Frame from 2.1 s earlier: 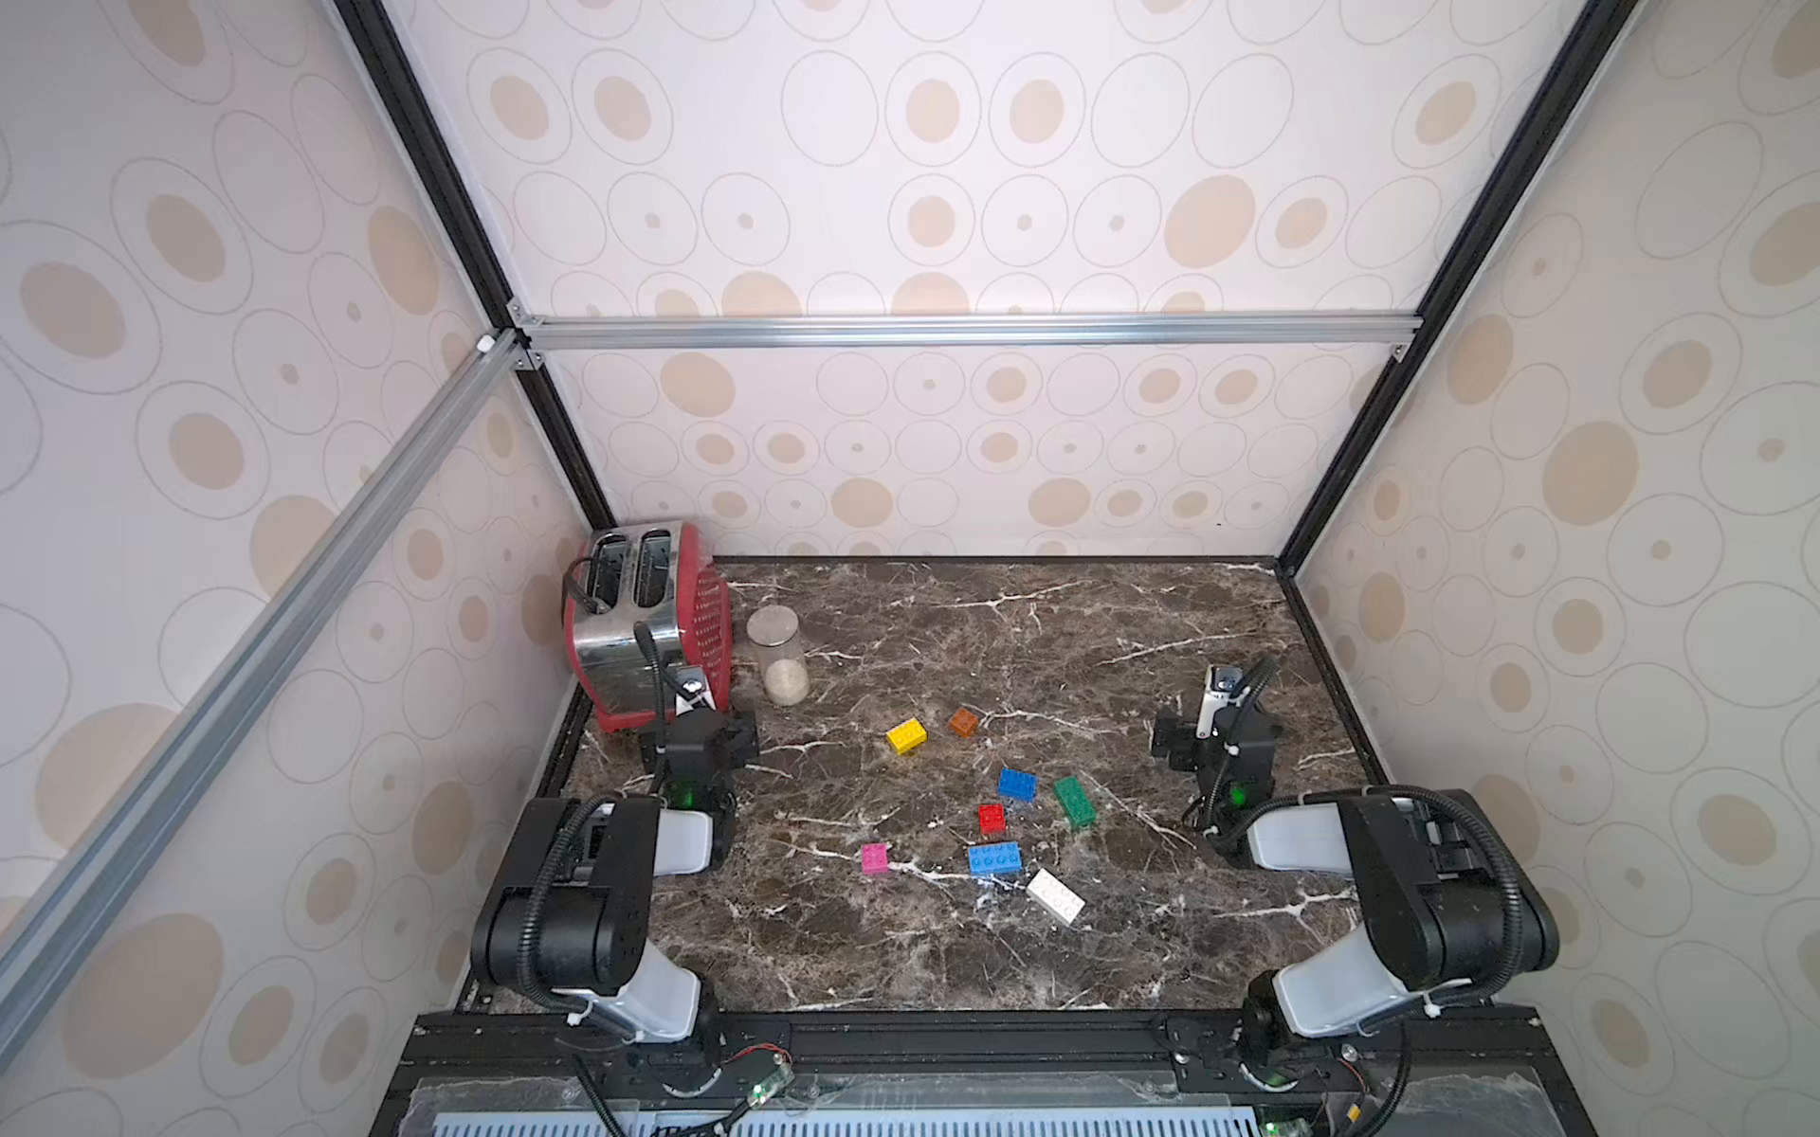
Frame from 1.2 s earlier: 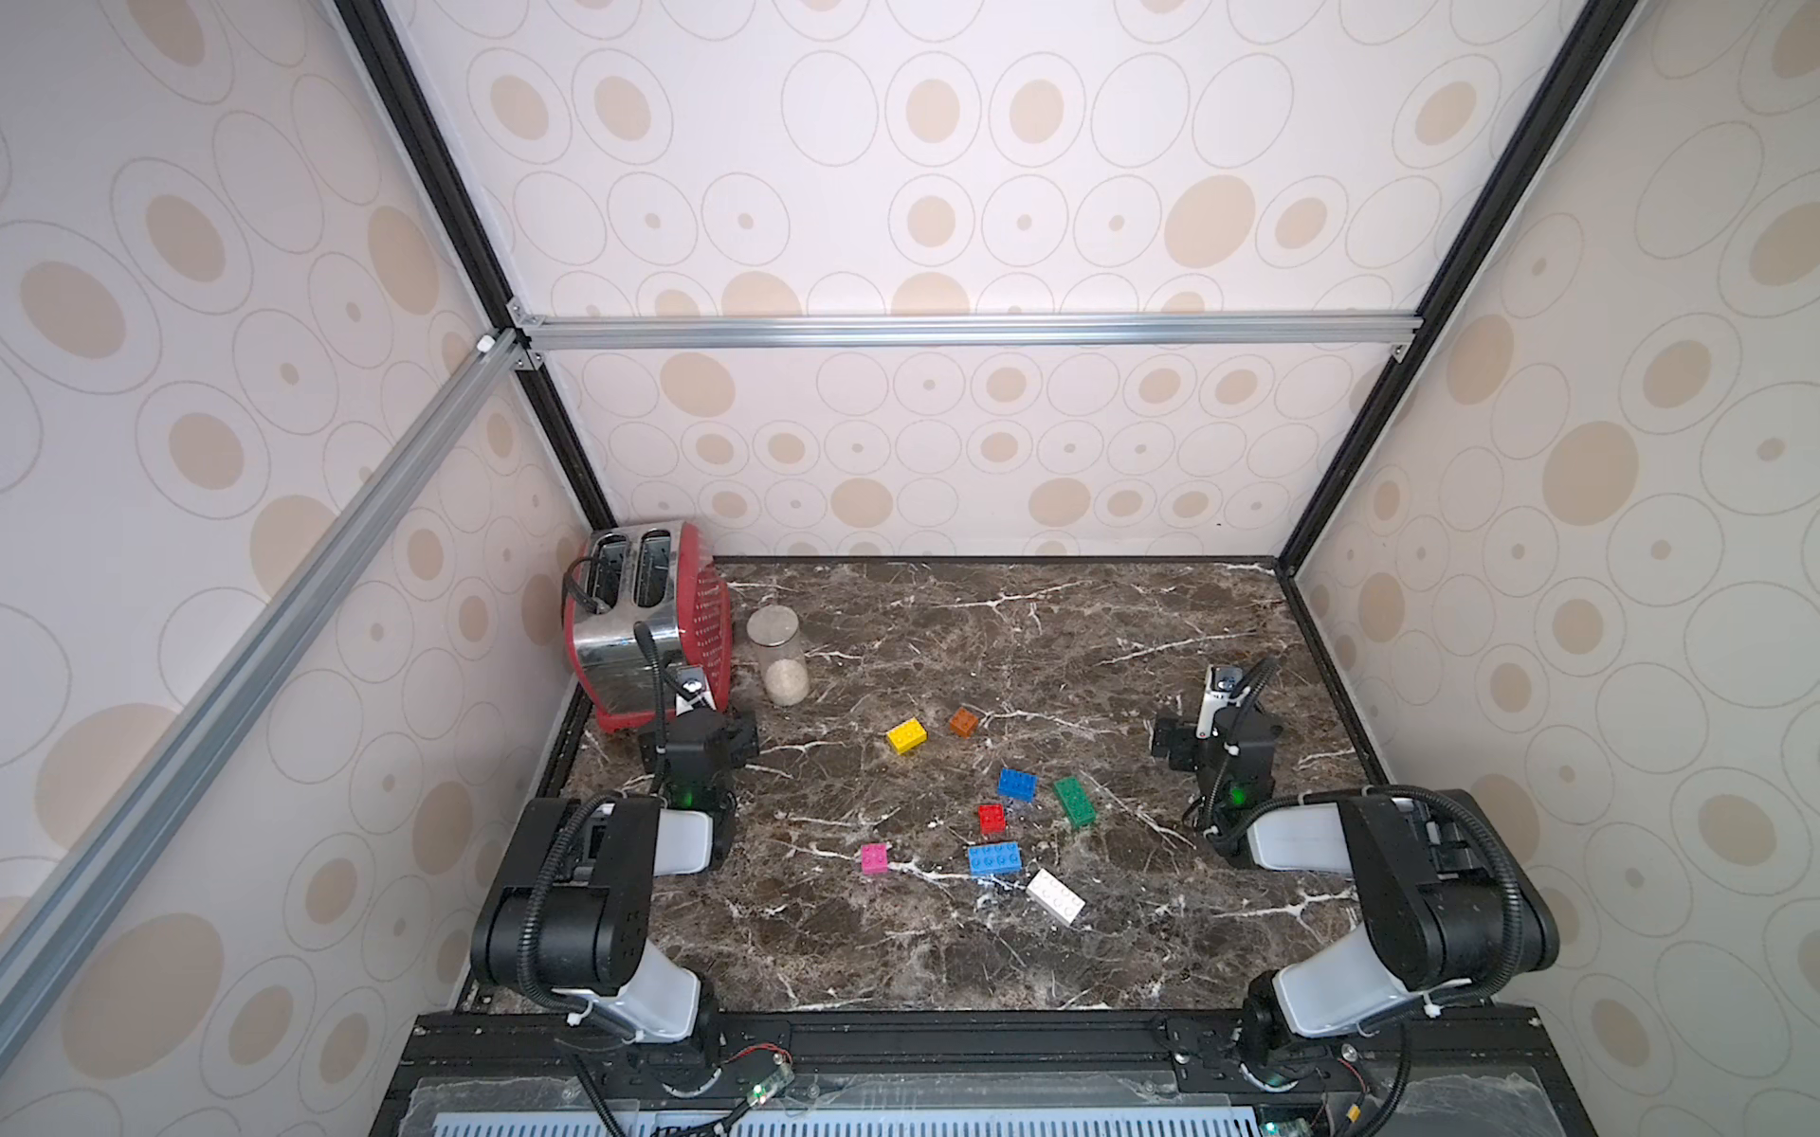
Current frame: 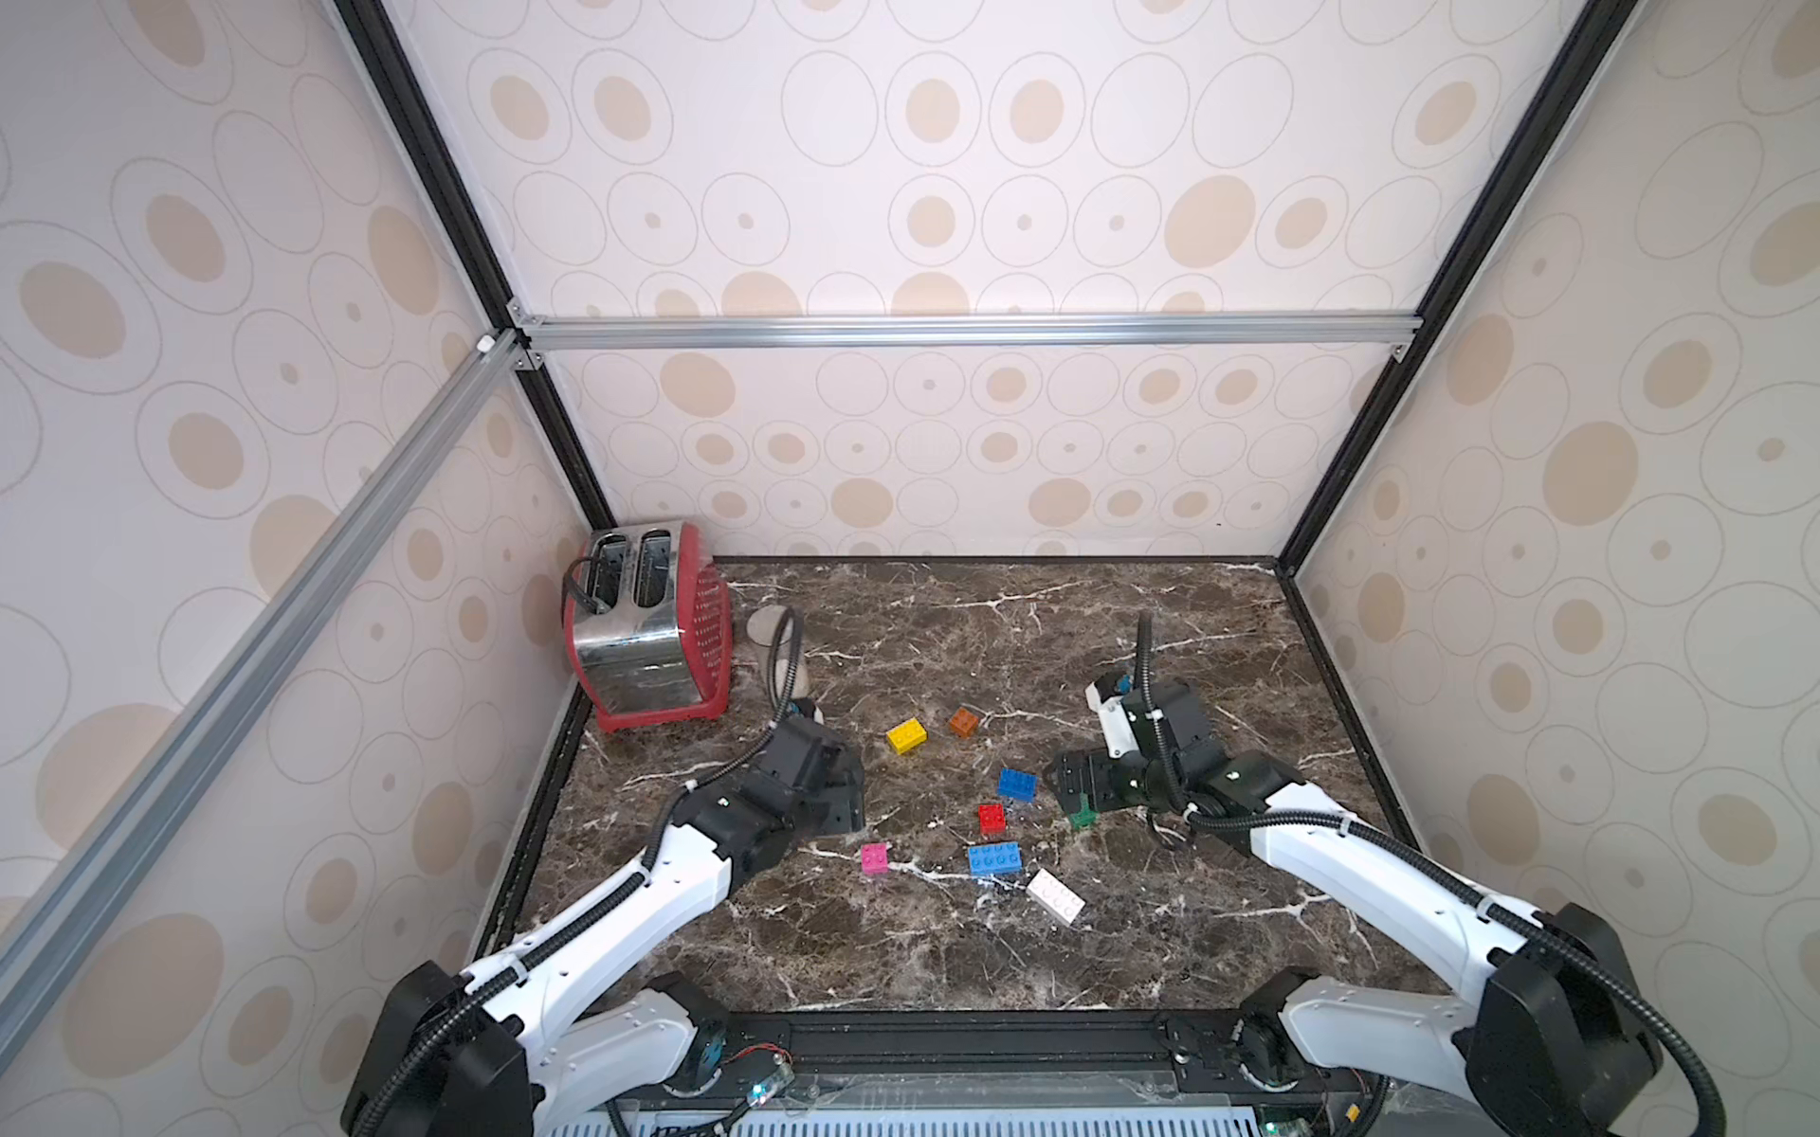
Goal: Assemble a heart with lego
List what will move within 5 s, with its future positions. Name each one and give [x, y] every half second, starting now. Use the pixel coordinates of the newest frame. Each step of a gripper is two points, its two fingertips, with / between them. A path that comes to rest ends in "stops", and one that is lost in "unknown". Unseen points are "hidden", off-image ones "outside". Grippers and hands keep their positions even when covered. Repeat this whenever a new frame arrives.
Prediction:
pink lego brick: [873, 856] hidden [890, 875] [890, 875] hidden hidden [910, 875] stops
robot's left gripper: [805, 793]/[859, 789] [851, 838]/[893, 837] [862, 830]/[896, 829] [868, 865]/[916, 869] [884, 876]/[907, 881] [897, 870]/[927, 876] [870, 836]/[927, 844] [852, 850]/[908, 856] [852, 855]/[907, 861] [850, 859]/[906, 865] [840, 866]/[896, 870]
robot's right gripper: [1051, 771]/[1113, 762] [1064, 805]/[1128, 797] [1065, 810]/[1130, 803] [1064, 809]/[1128, 802] [1066, 814]/[1131, 806] [1047, 857]/[1097, 837] [1030, 897]/[1073, 866] [1042, 910]/[1076, 882] [1042, 911]/[1066, 889] stops

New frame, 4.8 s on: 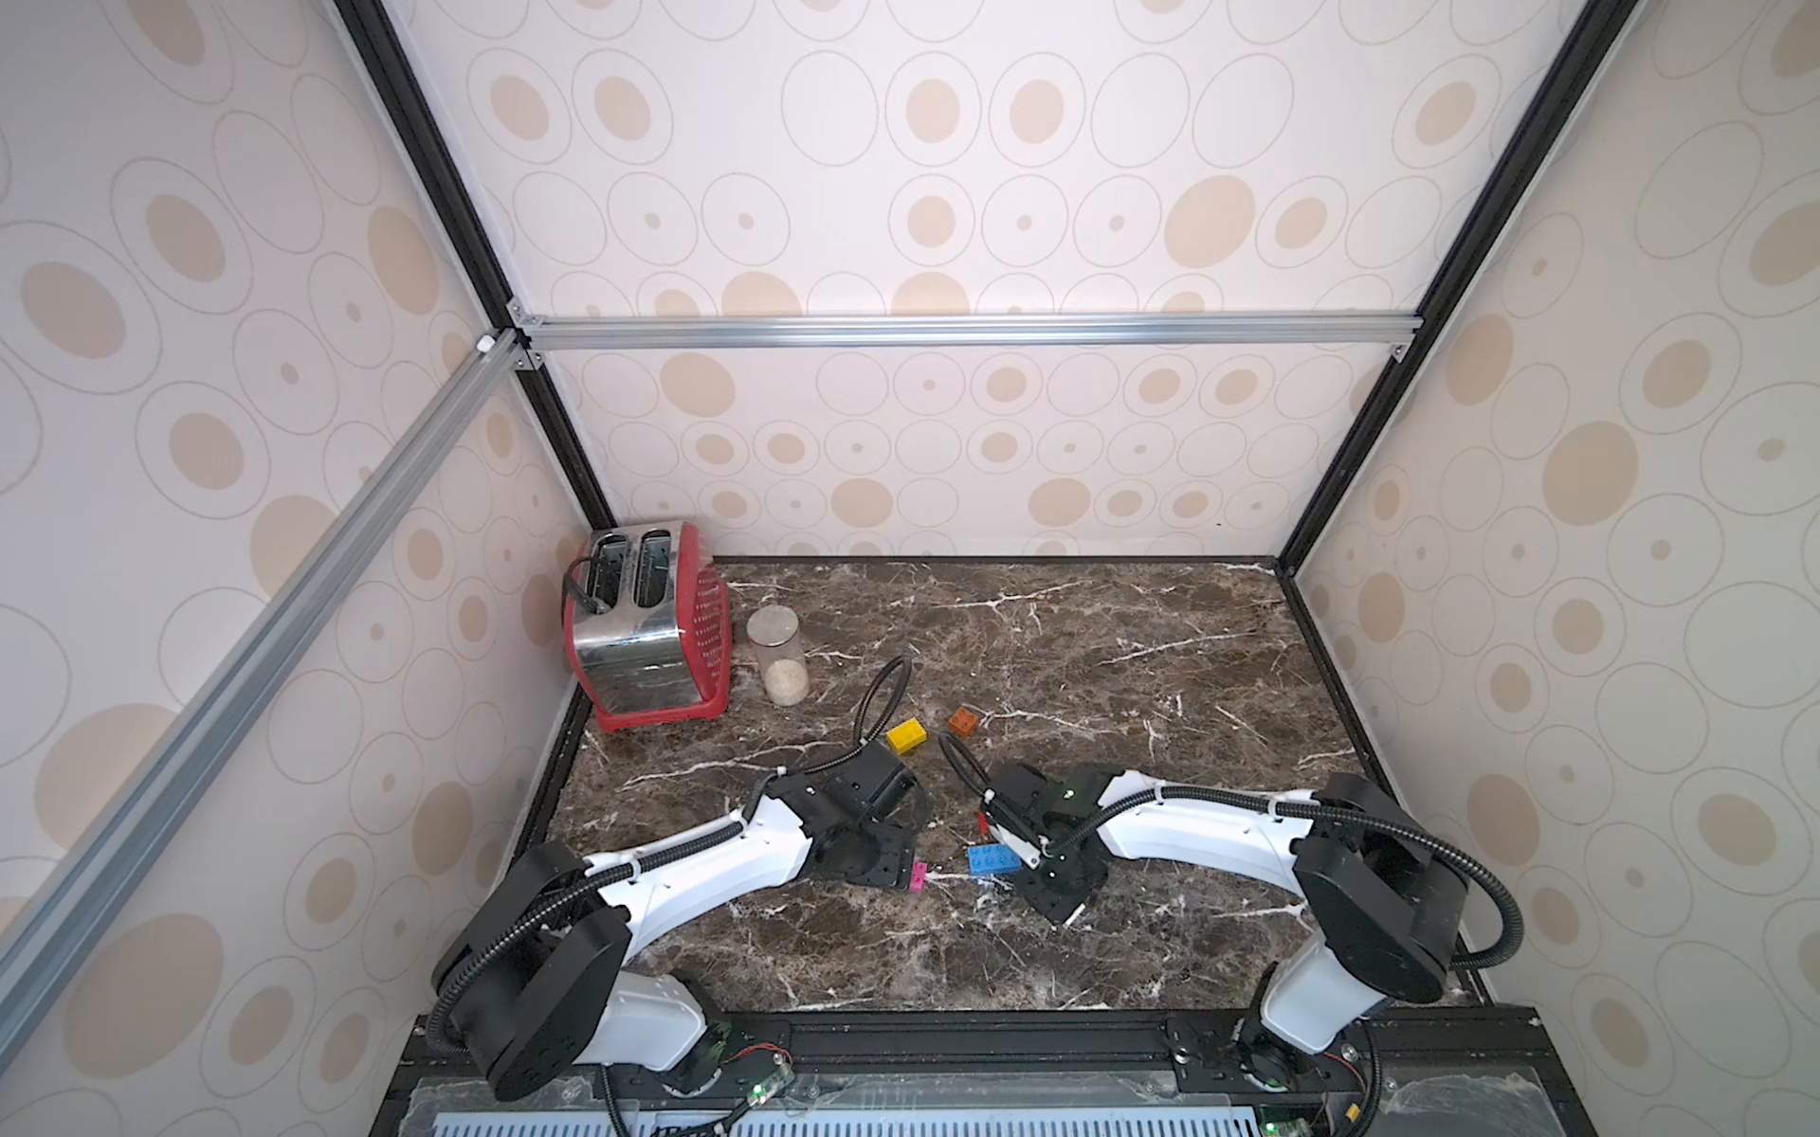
white lego brick: [1055, 898] hidden hidden hidden hidden hidden [912, 872] stops
robot's left gripper: [850, 860]/[905, 866] [793, 875]/[843, 857] [729, 857]/[761, 815] [738, 851]/[769, 809] stops
robot's right gripper: [1042, 911]/[1059, 895] [974, 860]/[986, 841] [906, 872]/[913, 851] stops

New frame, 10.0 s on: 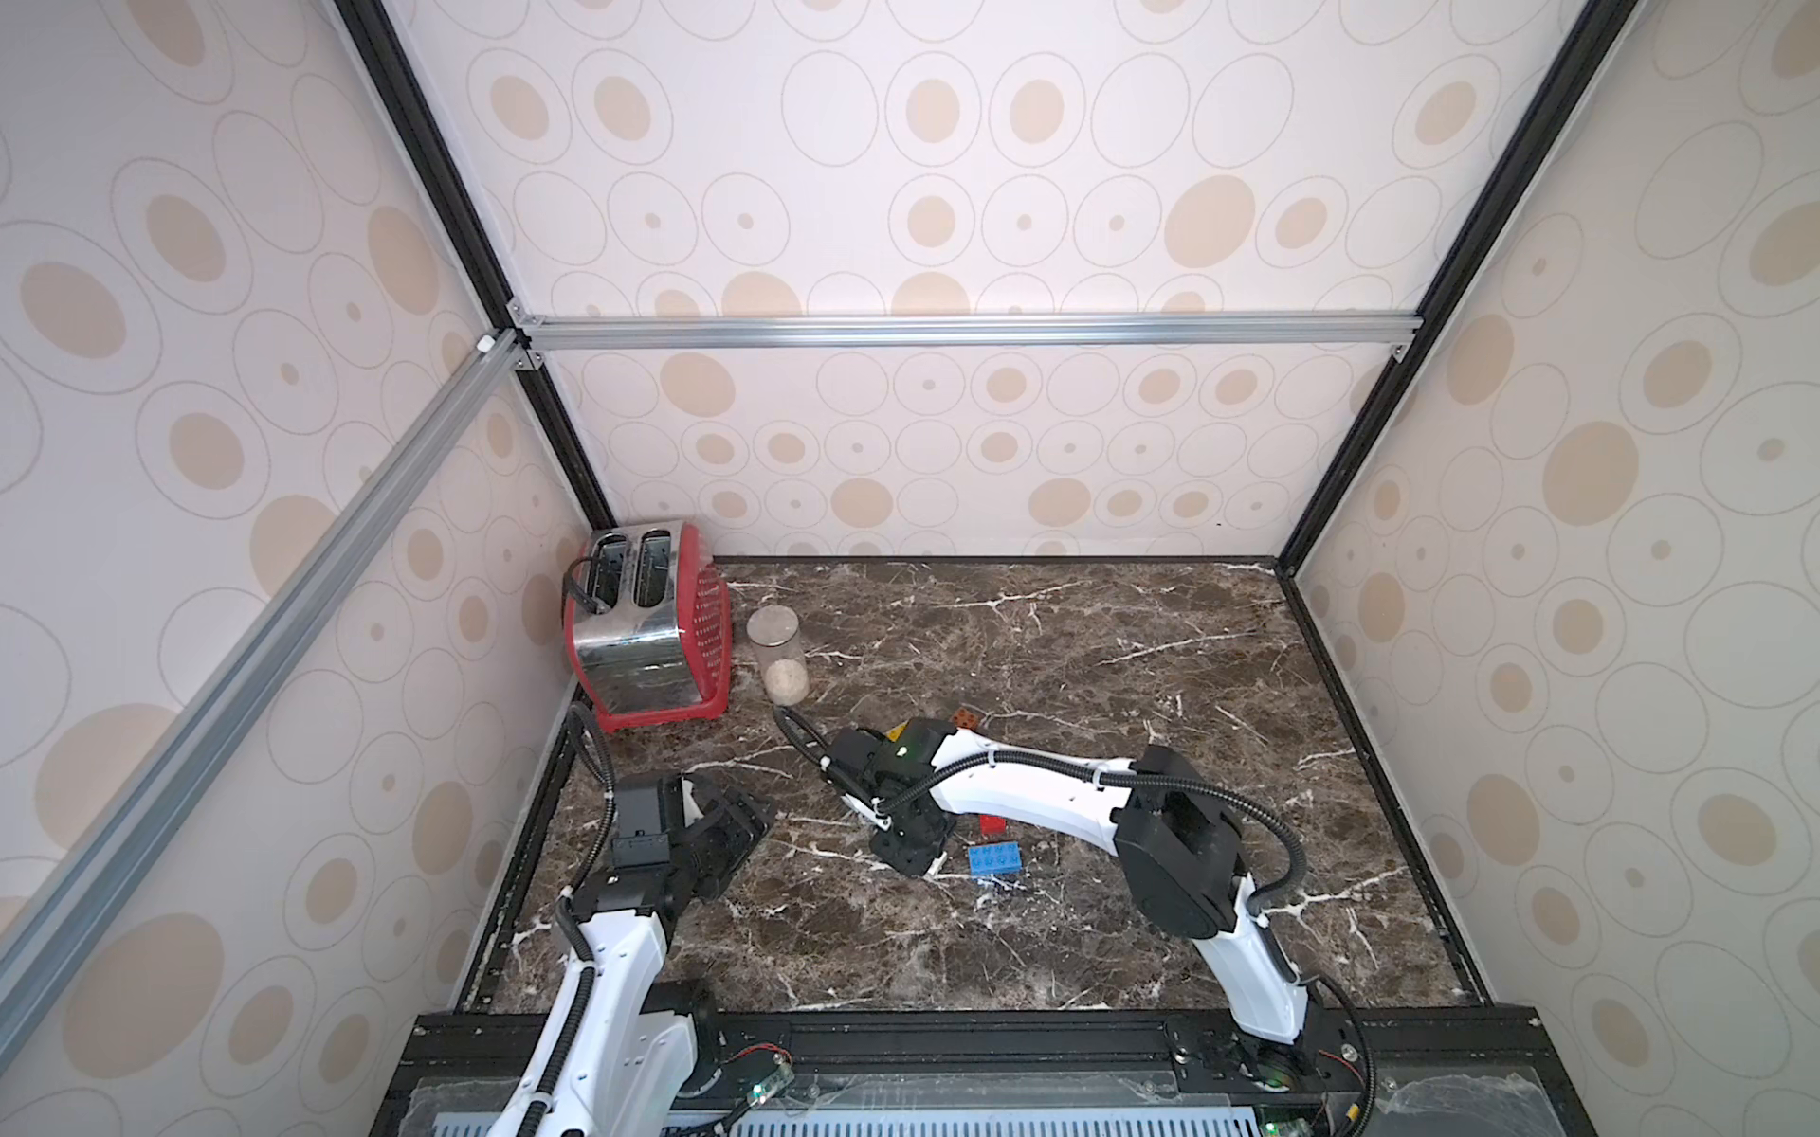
robot's left gripper: [743, 846]/[773, 804] [743, 846]/[774, 804] [743, 846]/[774, 803] [743, 846]/[774, 804] [744, 843]/[776, 800] [746, 842]/[778, 800] [781, 846]/[819, 810] [823, 847]/[864, 821] stops
robot's right gripper: [907, 861]/[920, 844] [906, 863]/[919, 845] [905, 861]/[919, 845] [907, 861]/[921, 844] [915, 860]/[925, 839] [914, 894]/[929, 855] [940, 868]/[957, 819] [978, 873]/[987, 823] [997, 838]/[1019, 797] [1031, 805]/[1061, 778] [1017, 806]/[1037, 776]

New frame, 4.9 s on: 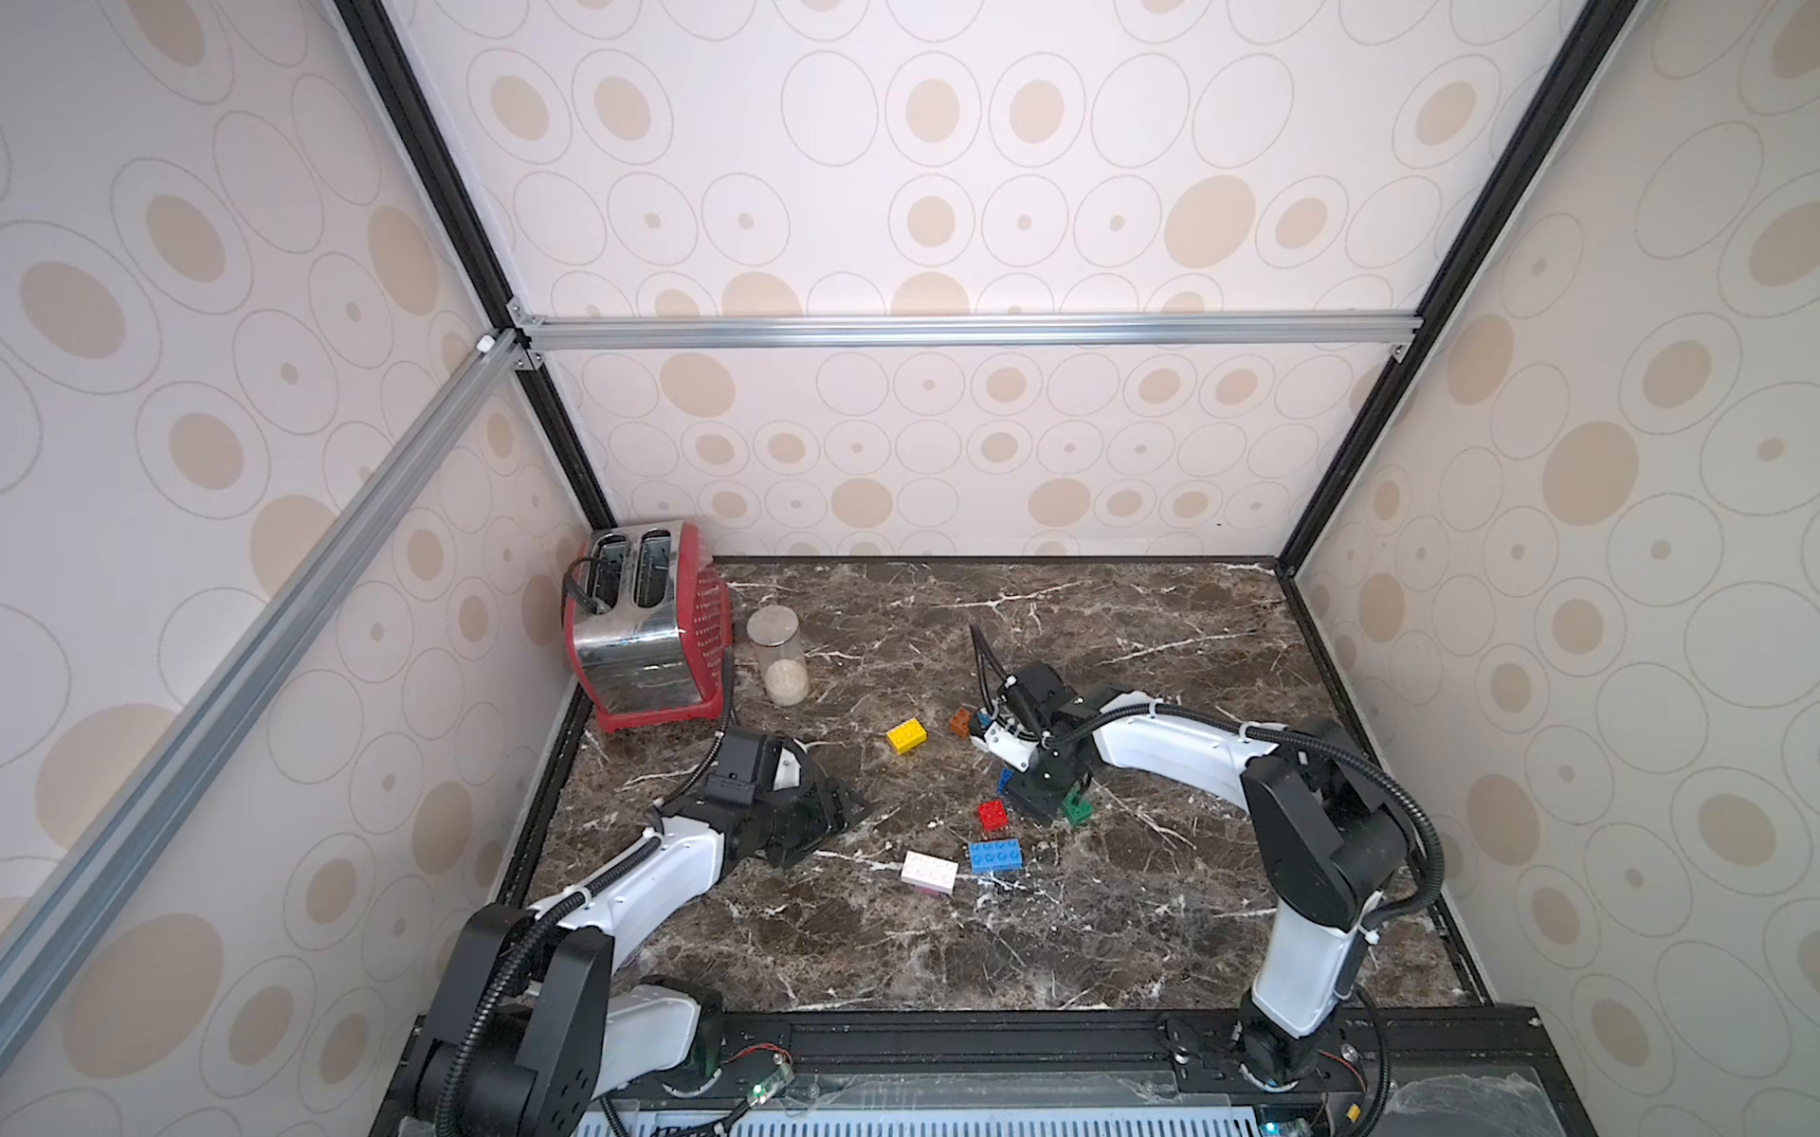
robot's right gripper: [1018, 808]/[1041, 777] [1009, 793]/[1023, 770] [1009, 793]/[1024, 770] [1007, 790]/[1019, 773] [1008, 786]/[1018, 769] [958, 834]/[965, 812] [998, 901]/[1005, 879] [1008, 926]/[1019, 900] stops

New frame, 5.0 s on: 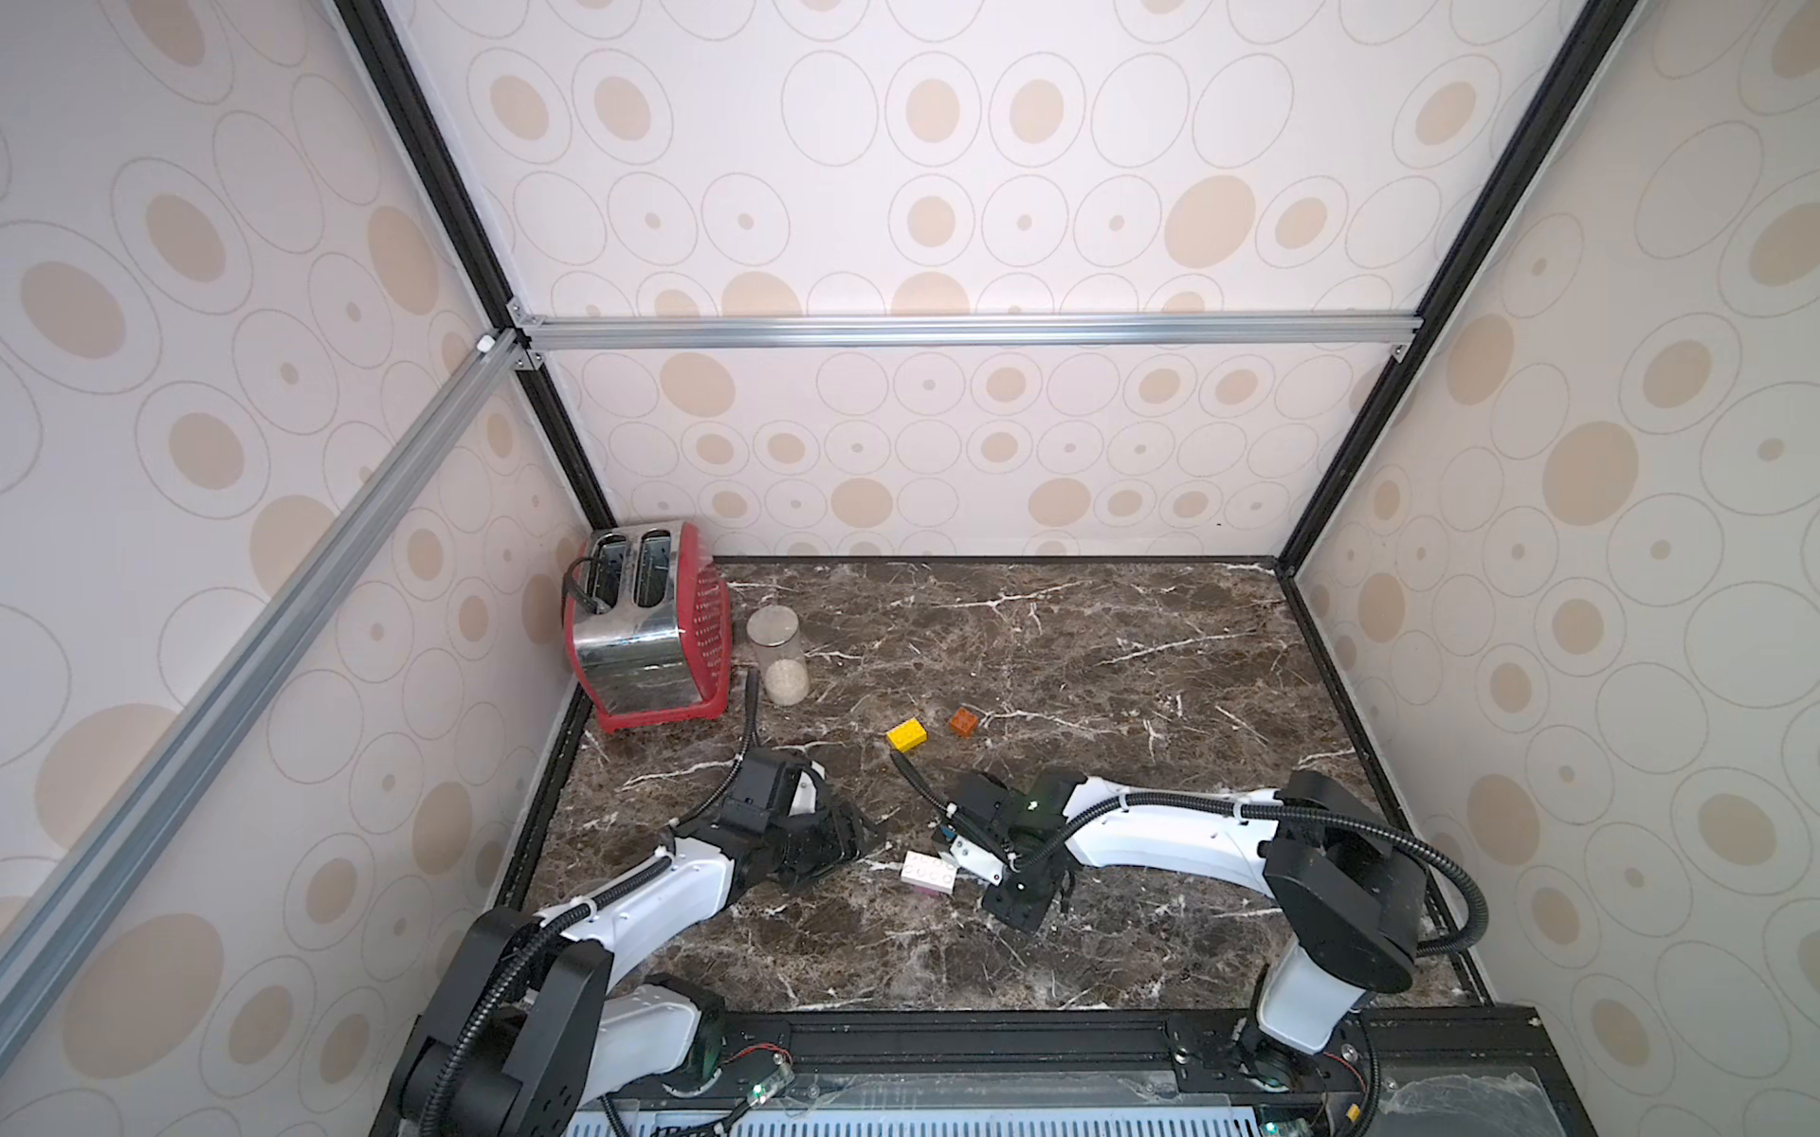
robot's left gripper: [846, 858]/[884, 838] [857, 854]/[892, 834] [856, 859]/[884, 841] [855, 861]/[883, 843] [853, 859]/[880, 842] [850, 859]/[877, 842] [849, 860]/[876, 843] [849, 860]/[876, 843] [876, 861]/[892, 850] [893, 864]/[912, 852] [887, 872]/[911, 859]
robot's right gripper: [1005, 922]/[1016, 902] [997, 907]/[1006, 886] [941, 867]/[947, 845] [936, 873]/[942, 851] stops

